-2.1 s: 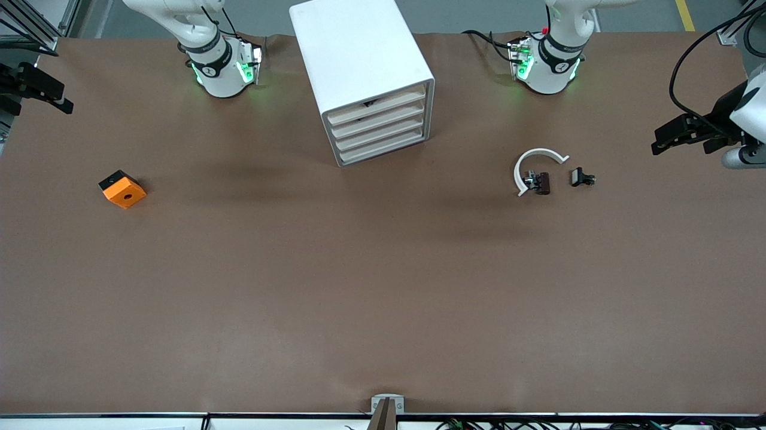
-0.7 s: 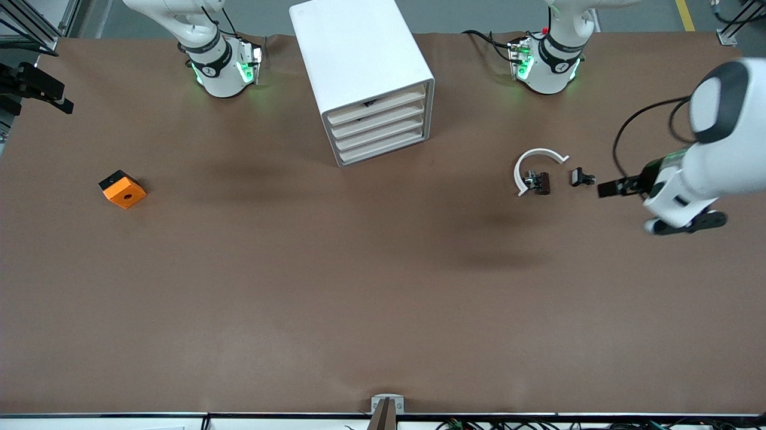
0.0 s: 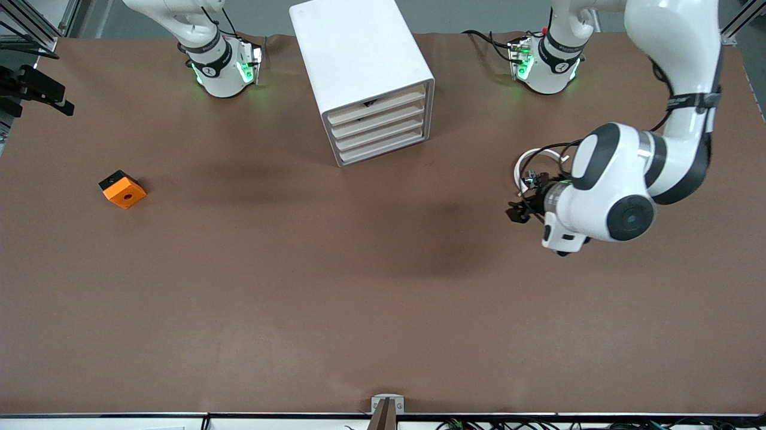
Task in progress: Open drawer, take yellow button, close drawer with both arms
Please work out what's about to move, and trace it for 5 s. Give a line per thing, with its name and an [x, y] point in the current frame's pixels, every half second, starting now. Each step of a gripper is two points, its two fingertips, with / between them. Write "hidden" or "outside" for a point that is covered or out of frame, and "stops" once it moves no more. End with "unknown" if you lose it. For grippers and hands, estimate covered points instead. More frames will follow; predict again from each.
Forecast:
white drawer: [364, 67] [364, 67] [364, 67] [364, 67] [364, 67] [364, 67] [365, 70] [374, 92] [380, 108] [384, 118] [384, 119]
yellow push button with dark base: hidden hidden hidden hidden hidden hidden hidden [390, 125] [392, 131] [395, 142] [395, 143]
robot's left gripper: [513, 205]/[543, 184] [461, 200]/[480, 169] [442, 179]/[452, 151] [433, 137]/[438, 117] [420, 114]/[423, 97] [411, 97]/[413, 85] [409, 88]/[409, 86] [416, 100]/[416, 98] [435, 137]/[436, 135] [430, 138]/[431, 133] [426, 152]/[437, 129]
robot's right gripper: [23, 113]/[72, 111] [37, 134]/[83, 133] [45, 162]/[87, 163] [41, 168]/[83, 170] [46, 165]/[86, 173] [59, 165]/[99, 175] [104, 163]/[143, 179] [163, 155]/[198, 177] [235, 145]/[266, 170] [303, 125]/[332, 151] [351, 118]/[380, 141]

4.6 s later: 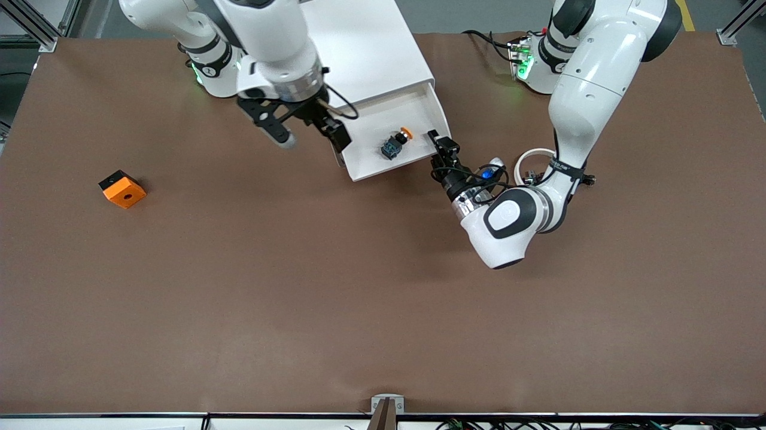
yellow push button with dark base: [395, 143] [395, 143] [395, 143] [395, 143] [395, 143] [395, 143] [395, 143] [364, 161] [290, 203] [216, 245] [157, 271]
robot's left gripper: [428, 138]/[430, 131] [426, 155]/[439, 130] [445, 186]/[470, 160] [473, 238]/[497, 216] [495, 274]/[521, 254] [506, 290]/[534, 270] [515, 284]/[543, 264] [514, 278]/[543, 259] [512, 273]/[541, 255] [485, 256]/[517, 241] [455, 225]/[488, 212]
robot's right gripper: [311, 123]/[340, 148] [354, 119]/[384, 141] [371, 133]/[400, 154] [373, 139]/[401, 160] [373, 138]/[402, 159] [375, 139]/[402, 158] [383, 145]/[395, 154] [379, 151]/[392, 162] [297, 202]/[313, 211] [192, 263]/[209, 267] [144, 283]/[160, 284]

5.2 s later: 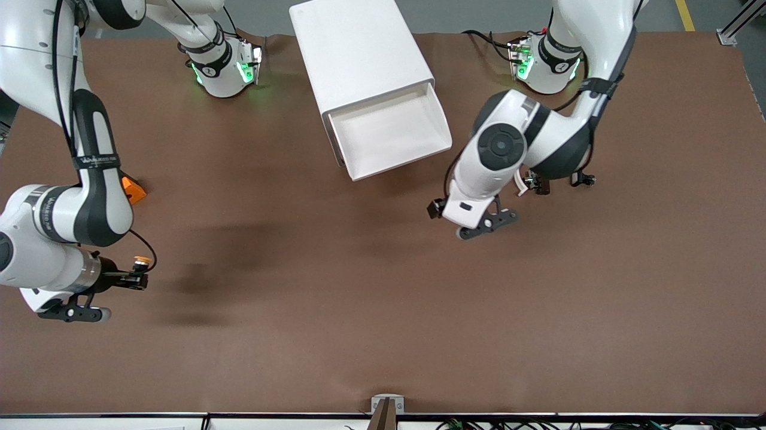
white drawer: [384, 119] [384, 119] [381, 115] [373, 93] [366, 75] [364, 67] stops
yellow push button with dark base: [139, 274] [132, 274] [121, 274] [124, 275] stops
robot's left gripper: [439, 214]/[472, 201] [409, 191]/[443, 179] [389, 173]/[420, 159] [374, 154]/[404, 140] [361, 137]/[391, 123] [357, 131]/[387, 116] [355, 130]/[384, 114] [378, 172]/[409, 156] [457, 192]/[493, 179] [558, 192]/[597, 181] [596, 188]/[637, 178]
robot's right gripper: [127, 283]/[143, 284] [121, 283]/[136, 283] [110, 283]/[125, 282] [113, 283]/[128, 283] [115, 283]/[129, 283] [105, 283]/[134, 282] [81, 264]/[117, 263] [35, 225]/[75, 226] [13, 190]/[58, 192] [31, 186]/[74, 189] [17, 179]/[63, 181]

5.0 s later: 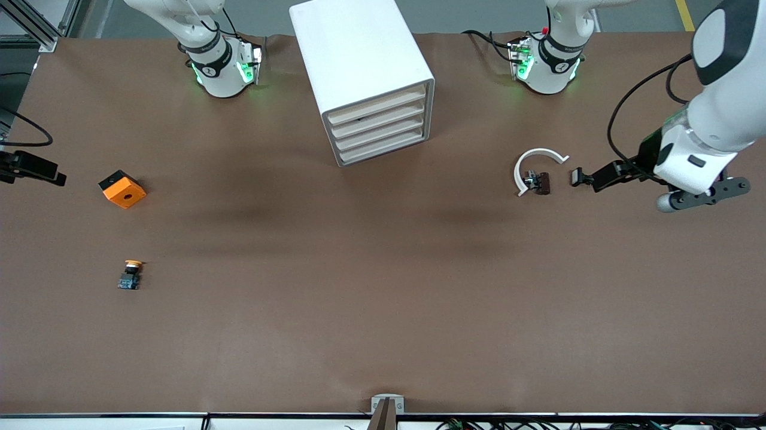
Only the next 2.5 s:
robot's left gripper: [596, 188]/[638, 178] [629, 182]/[672, 175] [656, 177]/[700, 170] [665, 175]/[711, 170] [666, 164]/[713, 159] [665, 163]/[713, 159]
robot's right gripper: [16, 178]/[63, 181] [8, 163]/[56, 165] outside/[45, 137] [19, 124]/[66, 126] stops

